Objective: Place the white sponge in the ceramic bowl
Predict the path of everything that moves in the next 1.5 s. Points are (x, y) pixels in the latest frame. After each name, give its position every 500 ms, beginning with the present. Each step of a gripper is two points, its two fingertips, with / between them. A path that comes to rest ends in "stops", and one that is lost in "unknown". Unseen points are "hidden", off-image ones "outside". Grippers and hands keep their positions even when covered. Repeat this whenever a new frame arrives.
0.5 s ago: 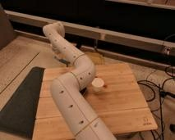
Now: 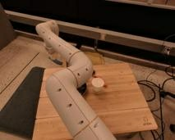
gray-white sponge: (57, 62) (54, 62) (64, 74) (71, 83)
robot's right gripper: (55, 60)/(55, 59) (52, 61)/(53, 60) (62, 71)/(62, 70) (66, 81)/(67, 80)

